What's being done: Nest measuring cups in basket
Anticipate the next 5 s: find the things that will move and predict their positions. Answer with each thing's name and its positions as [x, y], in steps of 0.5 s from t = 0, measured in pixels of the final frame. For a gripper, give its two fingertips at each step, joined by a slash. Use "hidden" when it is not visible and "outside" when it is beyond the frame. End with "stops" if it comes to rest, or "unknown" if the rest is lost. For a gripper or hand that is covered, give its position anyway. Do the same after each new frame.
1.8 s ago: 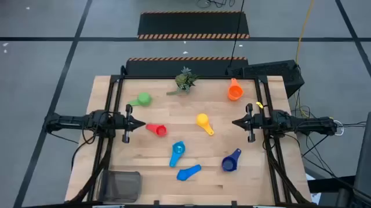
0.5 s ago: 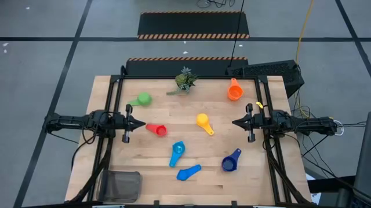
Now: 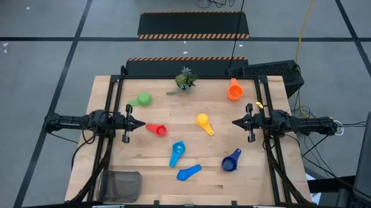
robot's left gripper: [146, 124]/[146, 124] [146, 124]/[146, 124] [146, 124]/[146, 124] [146, 124]/[146, 124] [146, 124]/[146, 124] [146, 124]/[146, 124] [144, 122]/[144, 122] [142, 116]/[142, 117] [154, 110]/[154, 111] [169, 110]/[169, 110] [172, 105]/[172, 106]
robot's right gripper: [232, 124]/[232, 124] [232, 124]/[232, 124] [232, 124]/[232, 124] [232, 124]/[232, 124] [232, 124]/[232, 124] [232, 124]/[232, 124] [232, 124]/[232, 124] [232, 123]/[232, 123] [232, 120]/[232, 120] [233, 111]/[233, 111] [239, 97]/[239, 97]

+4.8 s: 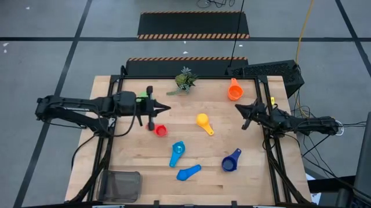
orange measuring cup: [235, 90] [235, 90] [235, 90] [234, 91] [232, 92] [230, 93] [228, 94] [228, 94] [222, 96] [214, 98] [205, 104]
robot's right gripper: [236, 105]/[236, 105] [237, 83]/[237, 83] [238, 80]/[238, 80] [243, 81]/[243, 81] [242, 85]/[242, 85] [235, 90]/[235, 90] [233, 91]/[237, 89] [231, 92]/[237, 88] [234, 91]/[234, 90] [223, 93]/[223, 93] [206, 102]/[206, 102]

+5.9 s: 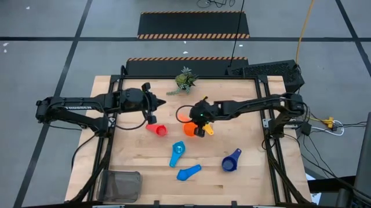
green measuring cup: hidden hidden hidden hidden [141, 100] hidden hidden hidden [150, 98] stops
robot's left gripper: [166, 102]/[166, 102] [164, 103]/[164, 104] [162, 102]/[164, 106] [148, 102]/[150, 106] [138, 106]/[142, 113] [133, 106]/[138, 113] [133, 103]/[138, 108] [149, 102]/[153, 107] [145, 105]/[147, 111] [143, 105]/[142, 113] [143, 103]/[143, 109]
robot's right gripper: [191, 121]/[191, 121] [190, 121]/[190, 120] [189, 118]/[189, 117] [196, 113]/[196, 112] [207, 110]/[207, 108] [211, 111]/[212, 109] [212, 110]/[212, 109] stops

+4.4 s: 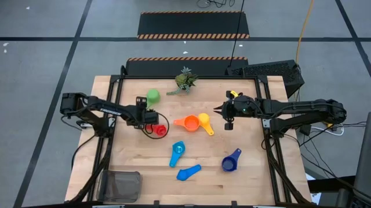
green measuring cup: [152, 99] [152, 99] [154, 98] [159, 98] [174, 99] [182, 109] [188, 119] [189, 123] [189, 121] [190, 122] [192, 123]
robot's left gripper: [143, 105]/[142, 113] [144, 103]/[143, 109] [144, 107]/[144, 108] [151, 106]/[151, 106] [166, 107]/[166, 107] [174, 122]/[174, 122] [174, 128]/[174, 128] [177, 128]/[177, 128] stops
robot's right gripper: [214, 110]/[214, 109] [214, 109]/[214, 107] [214, 109]/[214, 107] [214, 109]/[214, 107] [214, 107]/[215, 105] [216, 106]/[216, 105] [225, 103]/[225, 102] stops

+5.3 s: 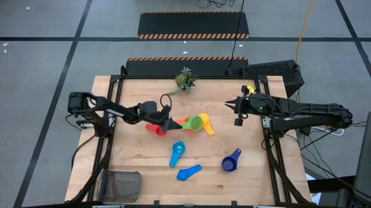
robot's left gripper: [182, 128]/[182, 128] [182, 126]/[183, 127] [181, 124]/[181, 126] [182, 118]/[182, 123] [182, 119]/[184, 132] [180, 120]/[183, 132] [179, 121]/[182, 132] [180, 123]/[183, 132] [183, 124]/[183, 129] [182, 121]/[184, 131] [174, 109]/[177, 120]
robot's right gripper: [225, 104]/[225, 102] [225, 104]/[225, 103] [225, 104]/[225, 103] [225, 104]/[225, 103] [225, 104]/[225, 103] [225, 104]/[225, 103] [225, 104]/[225, 103] [225, 104]/[225, 103] [225, 104]/[225, 103] [225, 104]/[225, 103] [225, 116]/[225, 114]

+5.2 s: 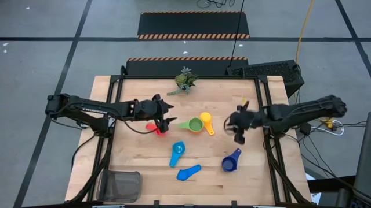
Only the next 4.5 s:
dark blue measuring cup: [231, 161] [231, 161] [231, 161] [231, 161] [230, 161] [229, 160] [226, 160] [224, 159] [224, 159] [222, 154]
robot's left gripper: [173, 108]/[176, 118] [175, 119]/[176, 128] [177, 132]/[177, 140] [177, 127]/[177, 136] [177, 127]/[177, 135] [177, 127]/[177, 135] [177, 127]/[177, 135] [183, 129]/[183, 138] stops
robot's right gripper: [226, 131]/[227, 128] [233, 155]/[233, 150] [246, 168]/[246, 163] [243, 163]/[243, 158] [238, 155]/[237, 151] [234, 150]/[234, 147] [223, 147]/[223, 143] [227, 170]/[226, 165] [228, 178]/[226, 174] [229, 167]/[228, 163]

